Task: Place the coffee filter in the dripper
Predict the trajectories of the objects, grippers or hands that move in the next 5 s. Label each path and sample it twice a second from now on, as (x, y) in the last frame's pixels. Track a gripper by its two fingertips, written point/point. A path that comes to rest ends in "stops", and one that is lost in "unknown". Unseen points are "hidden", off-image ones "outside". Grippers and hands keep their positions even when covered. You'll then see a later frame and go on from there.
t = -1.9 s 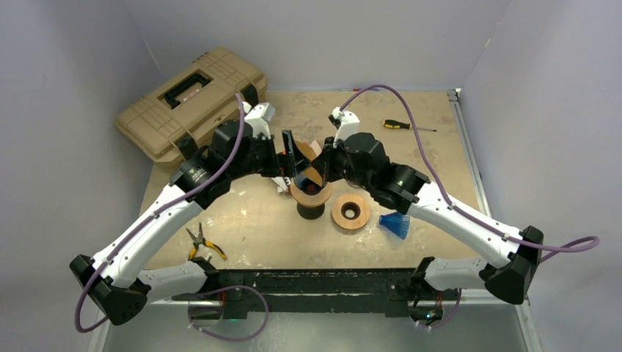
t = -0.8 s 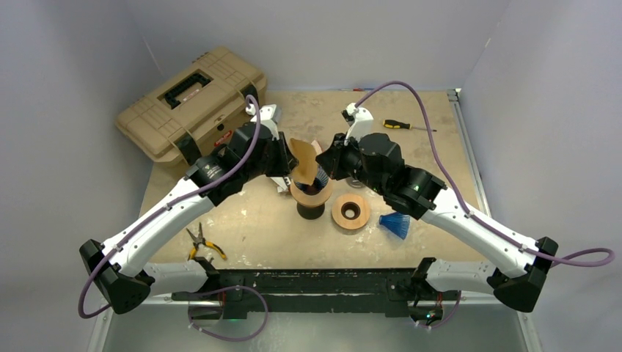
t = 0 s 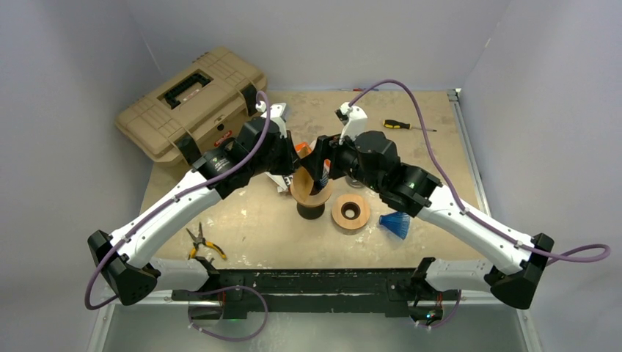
robot's left gripper: (301, 163)/(302, 163) (300, 162)/(301, 163) (299, 162)/(300, 162) (299, 161)/(300, 161) (299, 161)/(300, 161) (301, 161)/(302, 161) (300, 161)/(301, 161) (302, 164)/(302, 164) (294, 166)/(305, 166) (277, 166)/(300, 166) (278, 175)/(294, 175)
robot's right gripper: (302, 160)/(323, 153) (304, 166)/(322, 161) (312, 168)/(327, 164) (314, 171)/(330, 166) (318, 168)/(334, 163) (310, 173)/(330, 166) (321, 168)/(337, 163) (318, 171)/(333, 166) (315, 172)/(334, 166) (309, 176)/(330, 169) (308, 176)/(323, 171)

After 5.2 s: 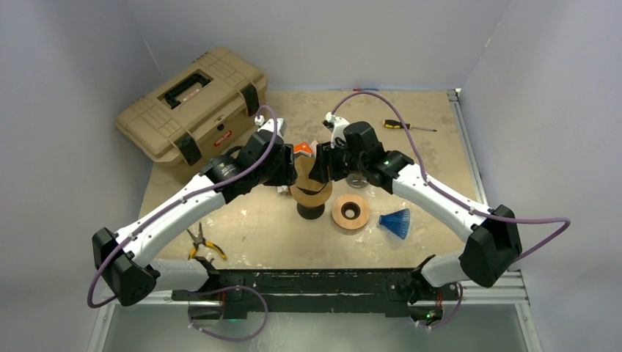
robot's left gripper: (281, 175)/(296, 175) (284, 175)/(297, 176) (286, 175)/(298, 176) (291, 175)/(300, 176) (291, 176)/(301, 176) (286, 174)/(306, 176) (282, 169)/(309, 170) (280, 167)/(308, 169) (265, 165)/(293, 166) (249, 171)/(279, 171) (241, 176)/(273, 177)
robot's right gripper: (310, 175)/(321, 171) (315, 173)/(317, 172) (309, 174)/(323, 169) (311, 175)/(320, 172) (313, 175)/(319, 173) (310, 173)/(327, 166) (310, 170)/(332, 161) (320, 161)/(344, 153) (339, 166)/(365, 162) (343, 197)/(369, 197) (350, 203)/(376, 208)

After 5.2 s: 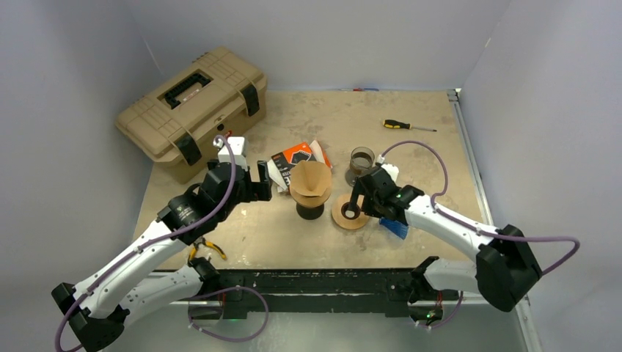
wooden ring holder: (350, 212) (350, 212) (349, 210) (353, 208) (356, 193) (358, 171) (367, 147) (368, 145) (361, 146) (361, 150) (361, 152)
robot's left gripper: (239, 179)/(271, 180) (229, 173)/(262, 176) (223, 172)/(257, 175) stops
robot's right gripper: (352, 206)/(378, 212) (353, 208)/(376, 214) (357, 210)/(367, 213) (359, 210)/(370, 213) (365, 199)/(376, 203) (367, 174)/(379, 177) (376, 147)/(388, 151) (376, 146)/(387, 149) (368, 147)/(379, 150) (368, 154)/(379, 157) (365, 152)/(382, 157)

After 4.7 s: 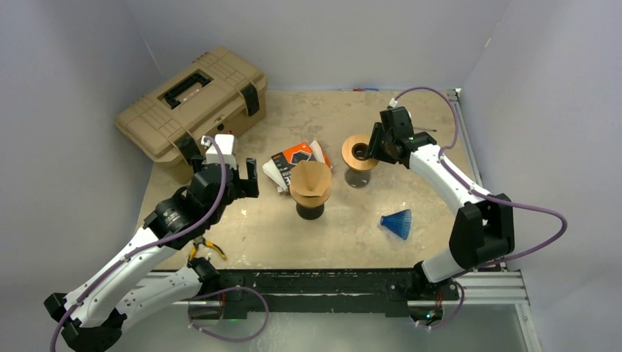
blue ribbed cone dripper: (397, 224) (397, 224) (397, 224) (397, 224) (397, 224) (397, 224) (397, 221) (401, 211) (405, 196) (403, 192) (401, 187)
robot's right gripper: (368, 153)/(379, 156) (362, 150)/(385, 157) (367, 141)/(394, 150) (380, 165)/(406, 178) (394, 178)/(417, 197) (398, 196)/(414, 213) (387, 211)/(397, 220) (387, 205)/(387, 206) (401, 183)/(401, 183) (409, 180)/(410, 180) (395, 176)/(395, 176)

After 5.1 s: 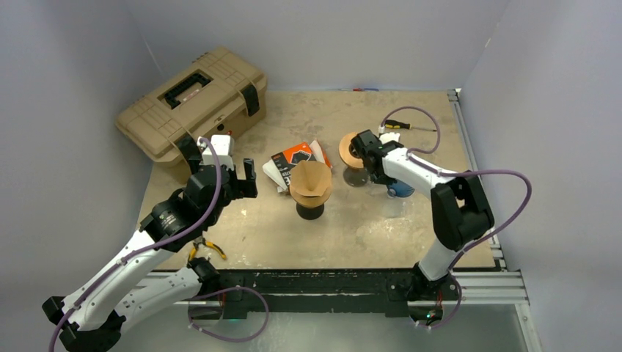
blue ribbed cone dripper: (400, 186) (401, 186) (401, 188) (400, 190) (400, 191) (398, 193) (394, 193) stops
robot's right gripper: (390, 181)/(391, 181) (392, 180)/(392, 180) (392, 183)/(392, 183) (389, 185)/(390, 185) (385, 185)/(393, 186) (383, 182)/(392, 183) (376, 184)/(384, 184) (376, 182)/(385, 182) (396, 171)/(407, 175) (404, 177)/(417, 184) (396, 188)/(408, 195)

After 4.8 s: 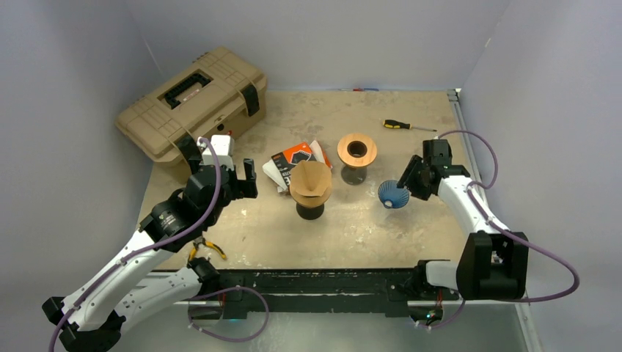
blue ribbed cone dripper: (394, 194) (388, 193) (381, 188) (389, 174) (400, 150) (388, 141) (368, 137) (359, 137) stops
robot's right gripper: (398, 185)/(411, 193) (394, 188)/(403, 194) (392, 189)/(392, 189) (409, 180)/(409, 180) (419, 150)/(419, 150) (402, 138)/(402, 138) (373, 135)/(373, 135) (373, 135)/(373, 135) (373, 138)/(373, 138) stops

